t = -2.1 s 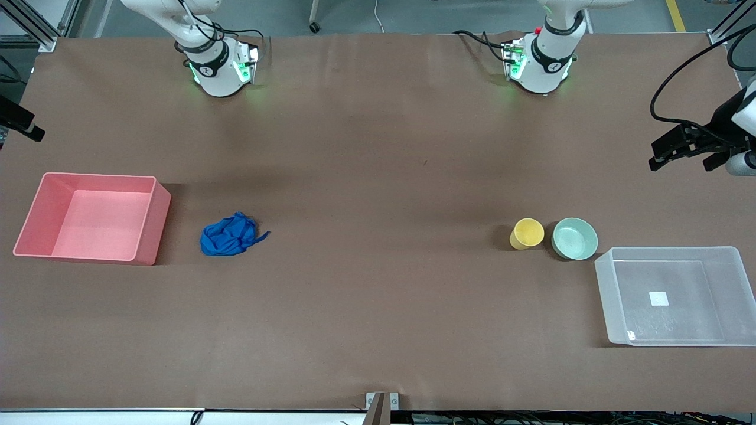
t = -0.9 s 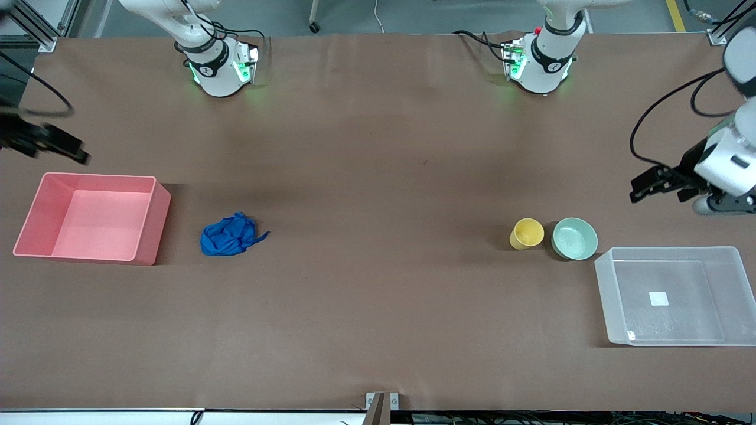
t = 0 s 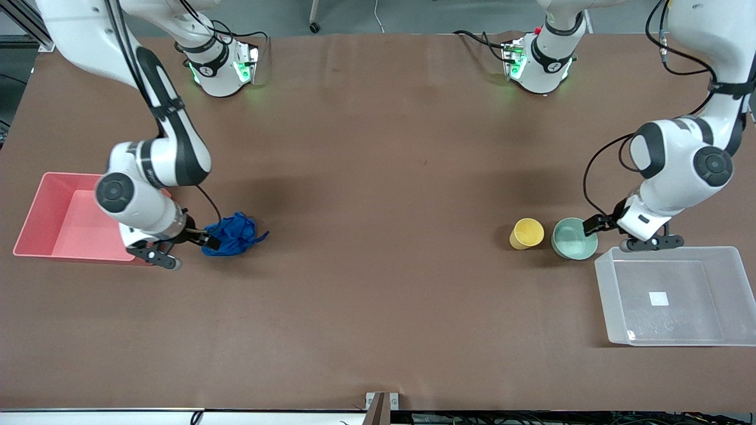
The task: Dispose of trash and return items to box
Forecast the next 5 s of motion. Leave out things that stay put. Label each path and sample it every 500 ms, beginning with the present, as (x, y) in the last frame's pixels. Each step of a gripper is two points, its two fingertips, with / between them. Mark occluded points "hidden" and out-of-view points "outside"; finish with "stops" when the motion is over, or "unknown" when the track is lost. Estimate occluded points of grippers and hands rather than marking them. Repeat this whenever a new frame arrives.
crumpled blue cloth: (232, 235) (232, 235) (234, 234) (224, 228) (154, 208) (83, 204) (104, 216) (108, 219) stops
mint green bowl: (574, 238) (574, 238) (574, 238) (577, 237) (610, 249) (645, 290) (654, 303) stops
robot's left gripper: (587, 234)/(619, 231) (574, 240)/(603, 238) (576, 240)/(590, 239) (592, 236)/(593, 236) (634, 250)/(635, 250) (669, 295)/(670, 295) (676, 305)/(677, 305) (668, 301)/(679, 301) (672, 291)/(709, 295) (603, 259)/(636, 263) (560, 239)/(589, 243)
robot's right gripper: (185, 237)/(214, 248) (204, 238)/(231, 249) (217, 240)/(232, 247) (217, 235)/(220, 237) (137, 212)/(141, 213) (62, 212)/(66, 212) (88, 224)/(93, 224) (71, 221)/(98, 222) (30, 186)/(73, 196) outside/(31, 142) outside/(21, 141)

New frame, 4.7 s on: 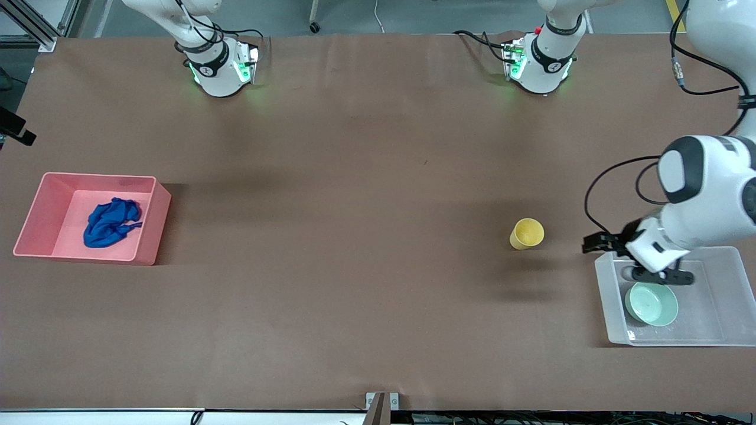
yellow cup: (527, 234) (527, 234) (527, 234) (526, 233) (558, 249) (624, 274) (669, 289) (667, 294) (660, 298) stops
robot's left gripper: (583, 249)/(615, 252) (550, 237)/(578, 240) (526, 229)/(552, 232) (530, 233)/(536, 234) (559, 252)/(561, 253) (639, 279)/(641, 279) (688, 295)/(689, 296) (680, 300)/(682, 301) (672, 299)/(695, 307) (692, 293)/(738, 303) (676, 248)/(727, 254)

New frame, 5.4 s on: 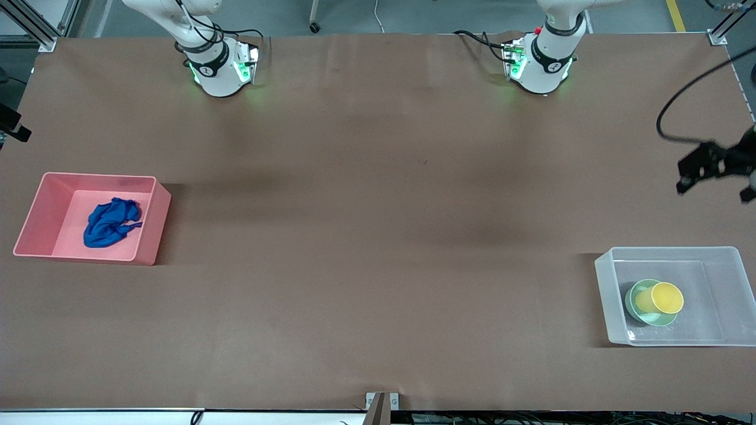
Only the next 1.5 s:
robot's left gripper: (681, 189)/(739, 197) (701, 124)/outside (683, 133)/(740, 135) (661, 137)/(716, 139)

